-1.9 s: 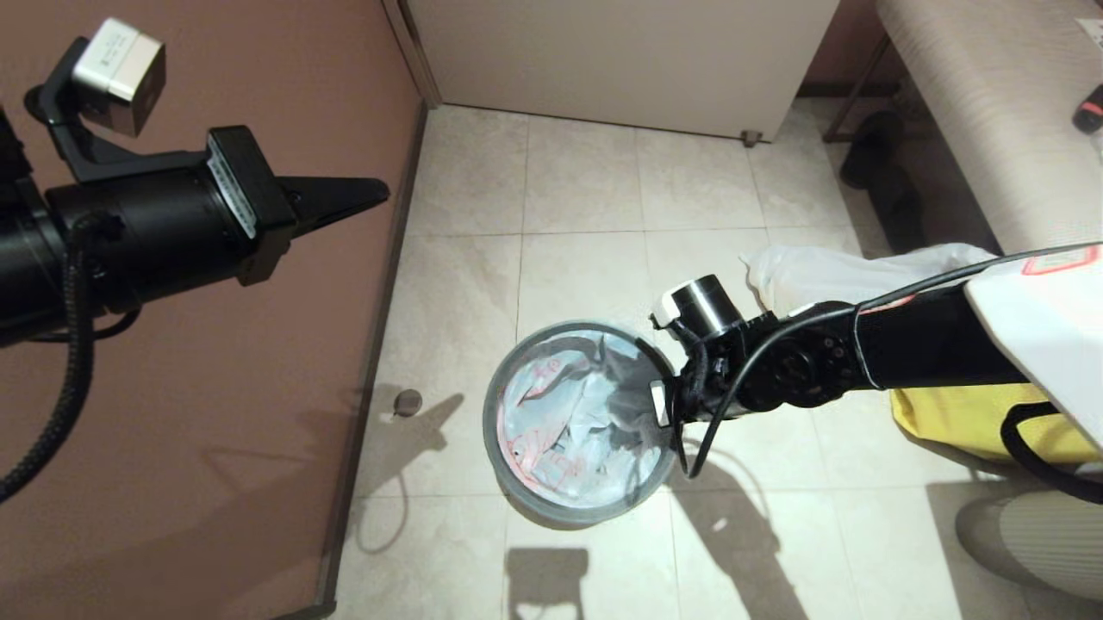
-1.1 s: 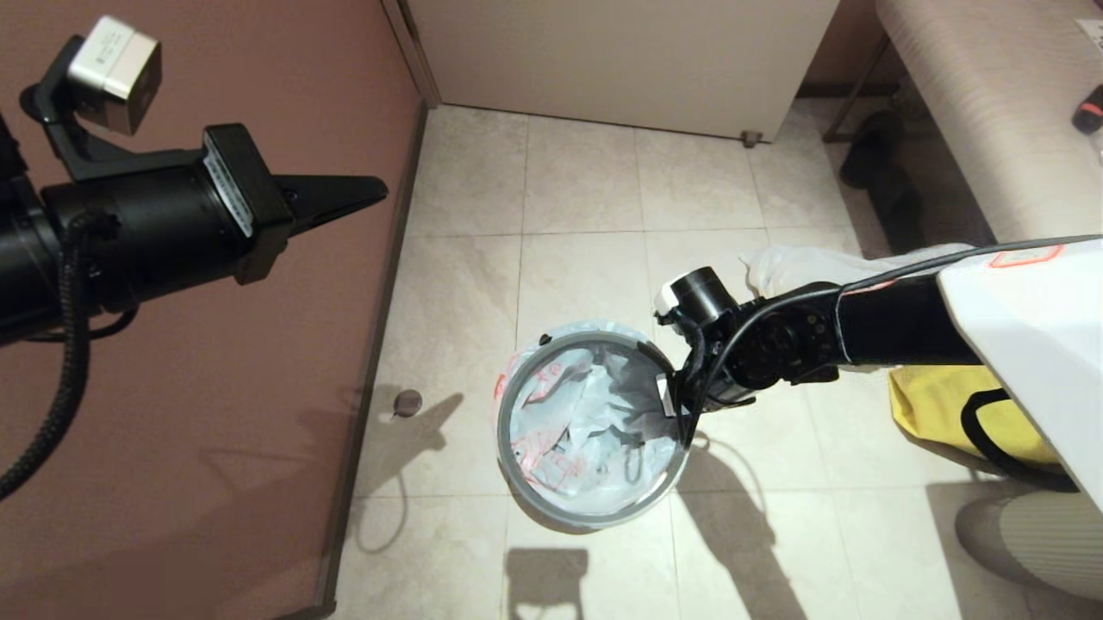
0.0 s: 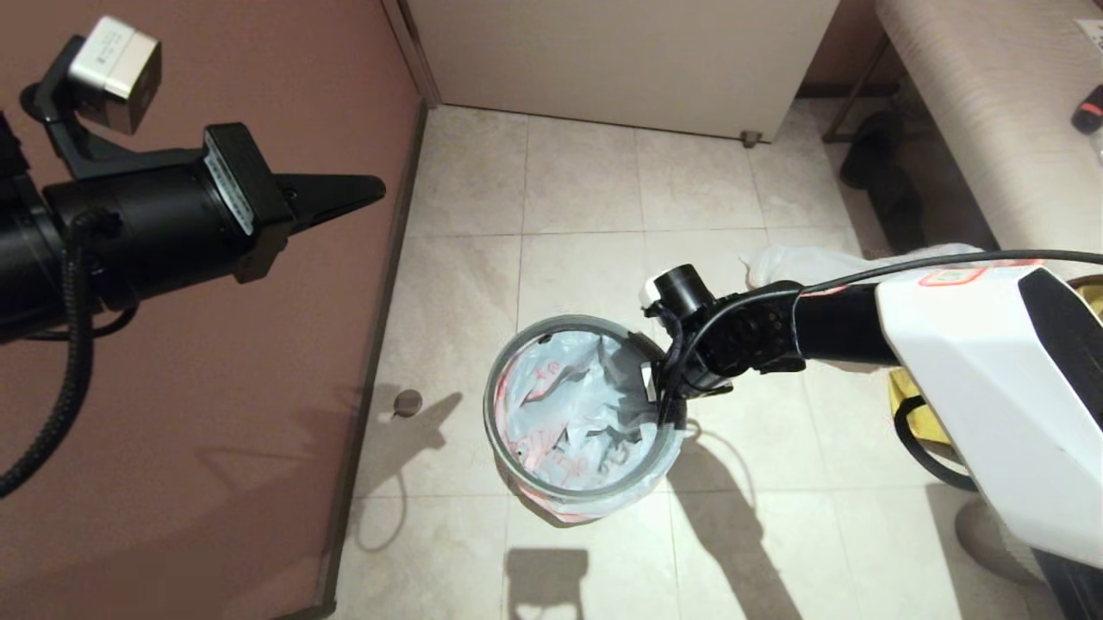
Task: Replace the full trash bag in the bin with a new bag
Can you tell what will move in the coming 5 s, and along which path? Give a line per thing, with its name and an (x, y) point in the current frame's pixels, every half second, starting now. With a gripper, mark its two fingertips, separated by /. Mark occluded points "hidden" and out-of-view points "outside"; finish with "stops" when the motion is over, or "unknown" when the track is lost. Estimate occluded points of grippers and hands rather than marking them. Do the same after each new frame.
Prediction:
robot's left gripper: (377, 190)/(378, 189) (382, 194)/(383, 193) (379, 191)/(380, 190) (379, 191)/(380, 190) (381, 192)/(382, 191) (383, 195)/(384, 194) (402, 227)/(403, 226) (408, 237)/(409, 236) (414, 241)/(415, 240) (438, 289)/(438, 289) (469, 394)/(470, 394)
robot's right gripper: (670, 388)/(676, 387) (671, 386)/(677, 385) (678, 372)/(684, 371) (685, 374)/(691, 373) (678, 379)/(685, 378) (679, 381)/(685, 379) (675, 396)/(681, 395) (680, 384)/(686, 383) (666, 393)/(705, 384) (648, 381)/(710, 377) (679, 372)/(711, 374)

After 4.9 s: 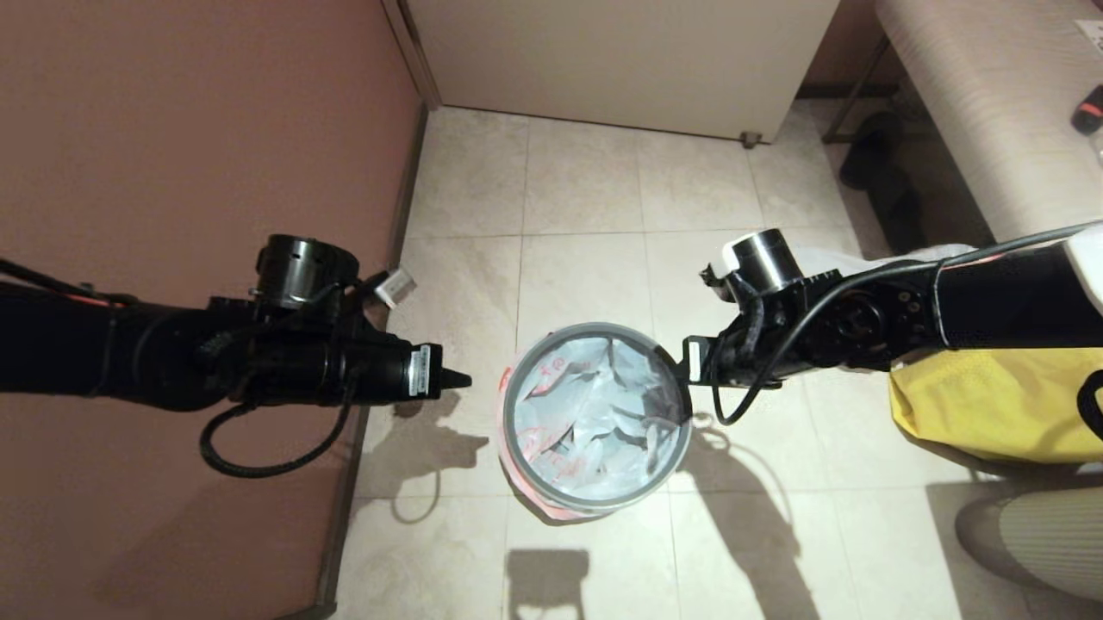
robot's left gripper: (464, 382)/(465, 382) (498, 439)/(498, 439) (487, 452)/(488, 452) (485, 446)/(486, 446) (510, 438)/(511, 438) (521, 443)/(521, 443) (524, 432)/(524, 432) (524, 421)/(525, 421) (494, 368)/(495, 368) (397, 333)/(399, 332) (139, 339)/(142, 339)
robot's right gripper: (679, 372)/(716, 374) (673, 372)/(674, 372) (674, 373)/(675, 373) (679, 374)/(680, 374) (673, 374)/(674, 374) (664, 395)/(665, 395) (660, 409)/(661, 410) (656, 392)/(657, 392) (723, 344)/(725, 344) (909, 341)/(912, 341) outside

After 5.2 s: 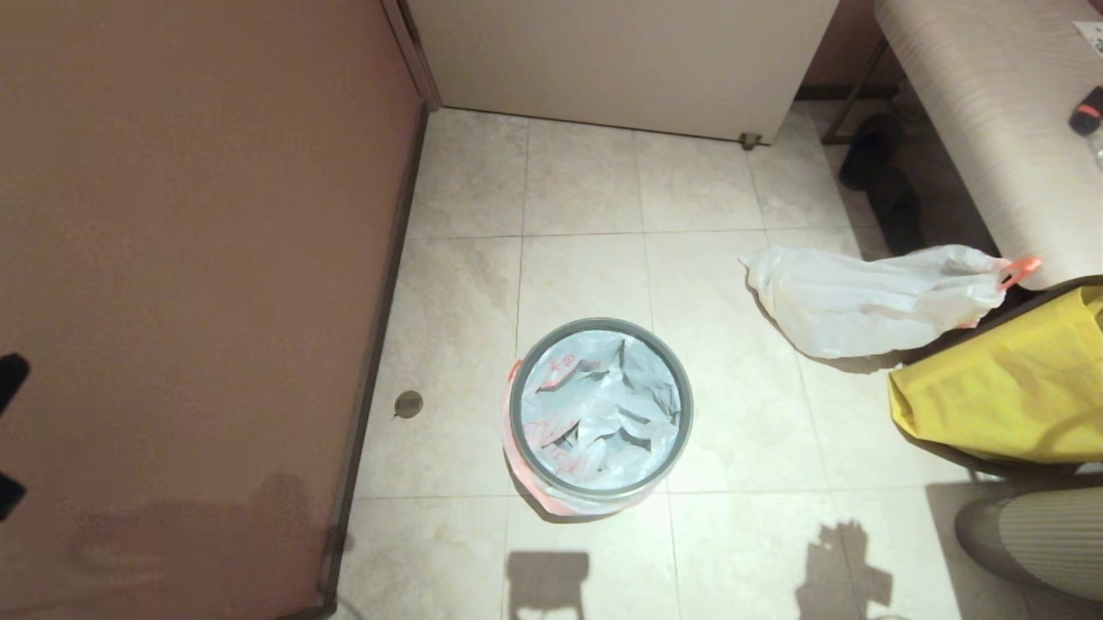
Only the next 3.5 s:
robot's left gripper: (8, 366)/(11, 366) outside outside outside outside stops

